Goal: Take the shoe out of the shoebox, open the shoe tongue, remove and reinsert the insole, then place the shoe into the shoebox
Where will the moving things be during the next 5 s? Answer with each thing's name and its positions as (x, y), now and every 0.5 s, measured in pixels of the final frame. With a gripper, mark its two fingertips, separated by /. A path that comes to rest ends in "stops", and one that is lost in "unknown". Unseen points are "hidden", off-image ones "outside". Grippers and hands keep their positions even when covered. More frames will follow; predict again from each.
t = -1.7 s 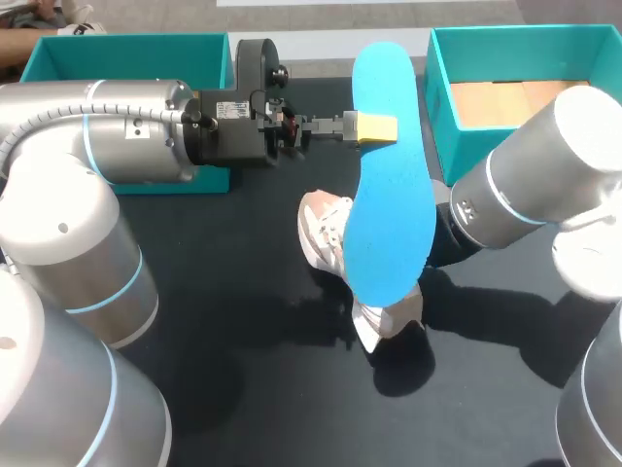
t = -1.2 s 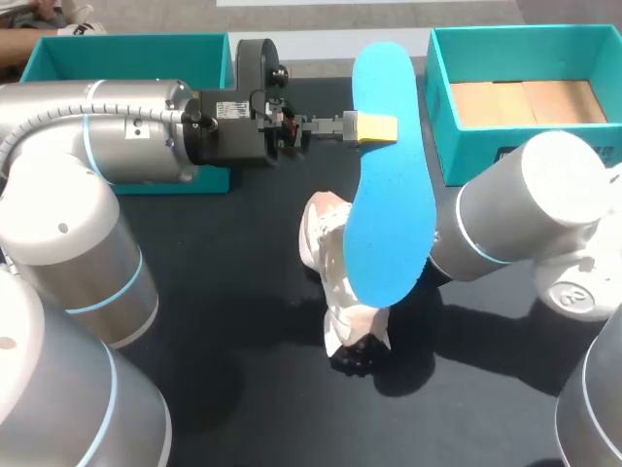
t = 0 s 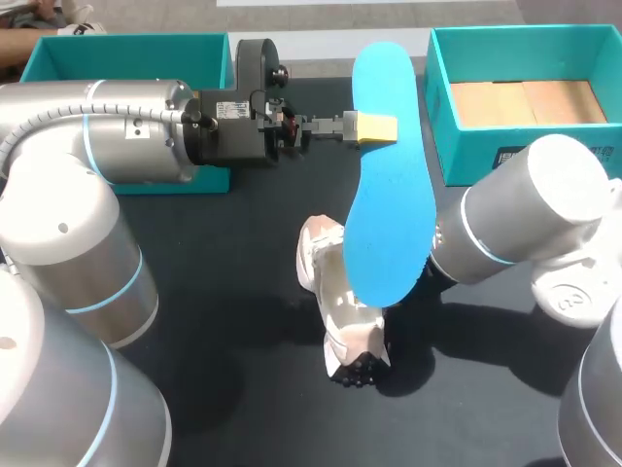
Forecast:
blue and black insole: (390, 182) (390, 182) (390, 182) (390, 182) (390, 182) (386, 179) (368, 168) (352, 158) (344, 159) (330, 187) (325, 185)
robot's left gripper: (396, 134)/(396, 133) (396, 134)/(396, 133) (396, 134)/(396, 133) (396, 134)/(396, 133) (396, 134)/(396, 133) (396, 134)/(396, 133) (376, 138)/(376, 139) (353, 152)/(353, 155) (353, 162)/(353, 166) (334, 192)/(334, 196) (332, 203)/(332, 206)
robot's right gripper: (358, 304)/(381, 307) (354, 289)/(393, 297) (365, 277)/(393, 290) (387, 225)/(401, 247) (413, 194)/(419, 228) stops

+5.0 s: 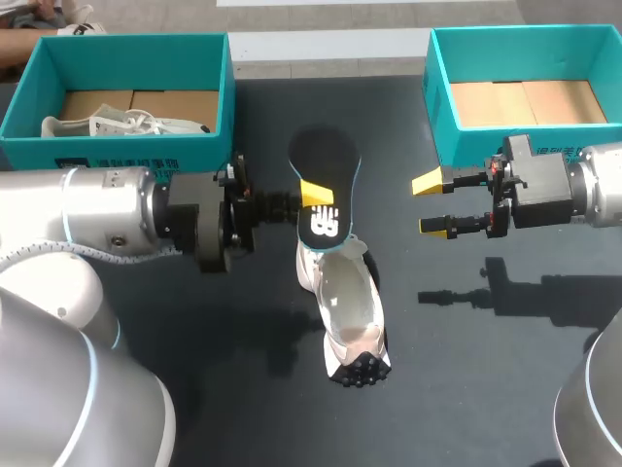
blue and black insole: (325, 185) (324, 203) (339, 212) (368, 209) (384, 211) (384, 213) (385, 218) (384, 223) (381, 226) stops
robot's left gripper: (332, 203)/(332, 206) (334, 226)/(334, 228) (345, 236)/(345, 238) (377, 227)/(377, 228) (398, 235)/(397, 237) (394, 239)/(393, 240) (384, 235)/(380, 251) (350, 210)/(334, 252) (354, 196)/(320, 237) (368, 183)/(327, 225) (384, 171)/(331, 208)
robot's right gripper: (412, 196)/(418, 230) (412, 196)/(419, 230) (395, 188)/(400, 222) (373, 181)/(376, 200) (370, 177)/(371, 188) (375, 184)/(376, 190) (378, 190)/(378, 192) (381, 198)/(381, 200) (376, 203)/(376, 205) (371, 205)/(371, 207) (367, 202)/(367, 204)

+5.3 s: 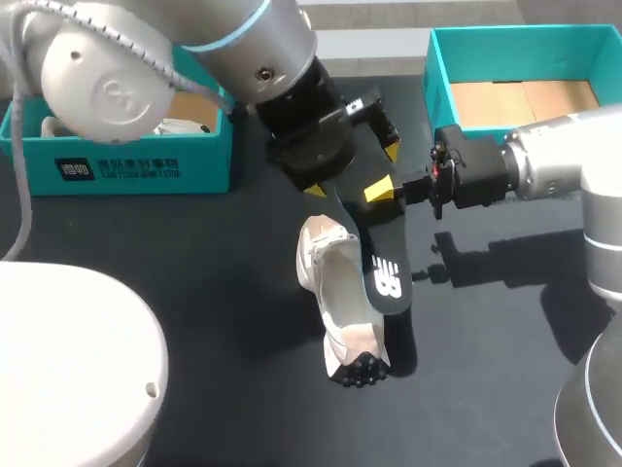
robot's left gripper: (387, 161)/(328, 193) (390, 161)/(326, 184) (394, 157)/(331, 175) (401, 150)/(336, 168) (382, 145)/(322, 170) (354, 155)/(304, 185) (343, 156)/(309, 192) (335, 156)/(316, 193) (329, 174)/(319, 209) (338, 179)/(338, 200) (358, 182)/(358, 192)
robot's right gripper: (366, 203)/(366, 205) (366, 202)/(366, 203) (366, 203)/(366, 204) (366, 201)/(366, 203) (372, 197)/(372, 199) (377, 193)/(378, 194) (377, 194)/(377, 196) (378, 196)/(378, 198) (376, 194)/(376, 196) (369, 200)/(369, 201) (367, 200)/(367, 202)

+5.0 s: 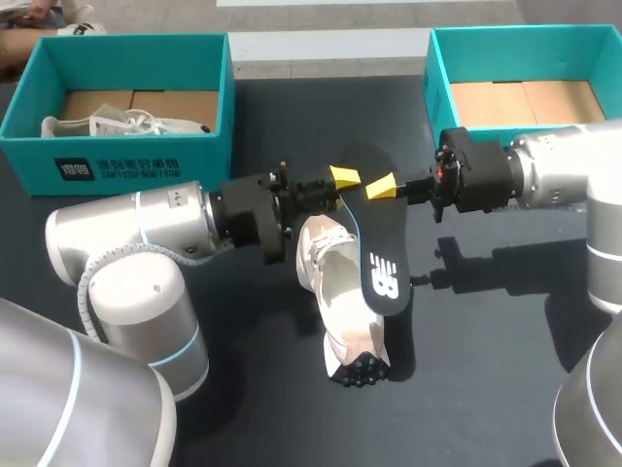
blue and black insole: (378, 226) (378, 228) (376, 233) (356, 238) (343, 237) (341, 237) (340, 241) (327, 266) (318, 293) (317, 315) (320, 328)
robot's left gripper: (358, 182)/(358, 192) (364, 188)/(364, 191) (365, 193)/(365, 196) (348, 204)/(348, 208) (333, 204)/(332, 209) (333, 205)/(332, 209) (333, 205)/(333, 209) (327, 236)/(327, 240) (315, 253)/(315, 258) (322, 290)/(322, 295) (329, 306)/(329, 311)
robot's right gripper: (367, 200)/(367, 202) (369, 201)/(369, 202) (373, 199)/(374, 215) (396, 196)/(406, 215) (396, 200)/(410, 198) (409, 231)/(417, 206) (414, 232)/(417, 198) (424, 280)/(418, 230) (422, 279)/(417, 229) (415, 309)/(403, 255) (402, 315)/(389, 262)

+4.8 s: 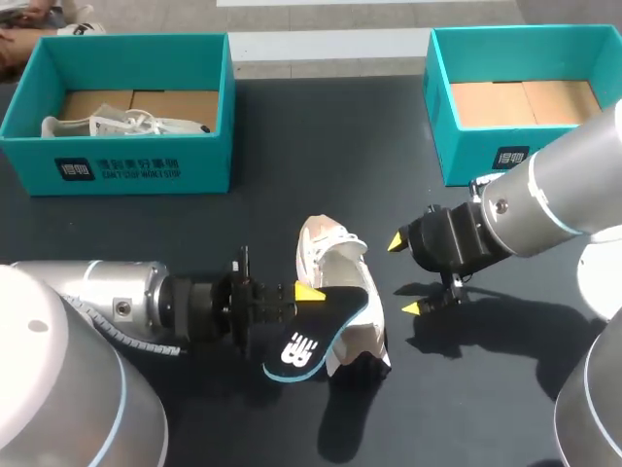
blue and black insole: (317, 328) (326, 327) (334, 327) (343, 326) (347, 321) (348, 317) (353, 326) (355, 316) (351, 305) (347, 294) (353, 300)
robot's left gripper: (324, 303)/(324, 308) (332, 304)/(332, 308) (345, 305)/(345, 310) (343, 308)/(343, 312) (344, 306)/(344, 310) (340, 302)/(340, 306) (345, 288)/(345, 309) (346, 292)/(346, 314) (343, 310)/(343, 313) (337, 303)/(337, 306) (343, 288)/(345, 310)
robot's right gripper: (408, 309)/(396, 257) (398, 317)/(386, 264) stops

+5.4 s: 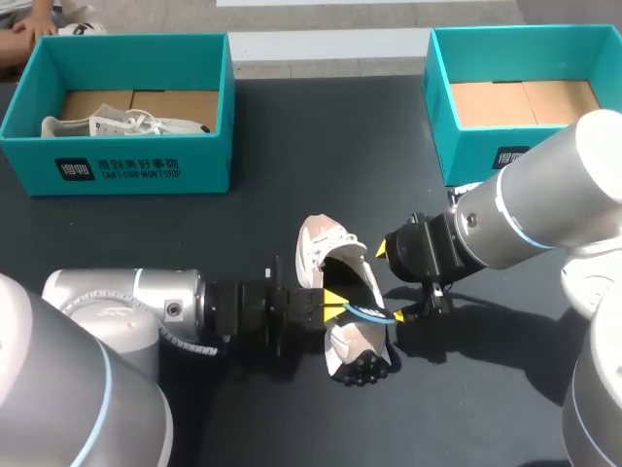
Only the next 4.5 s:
robot's left gripper: (347, 307)/(347, 309) (341, 302)/(342, 304) (349, 288)/(349, 310) (353, 310)/(353, 313) (347, 306)/(347, 309) (356, 300)/(355, 316) (350, 312)/(350, 314) (348, 292)/(348, 317) (342, 282)/(340, 314) (336, 258)/(328, 284)

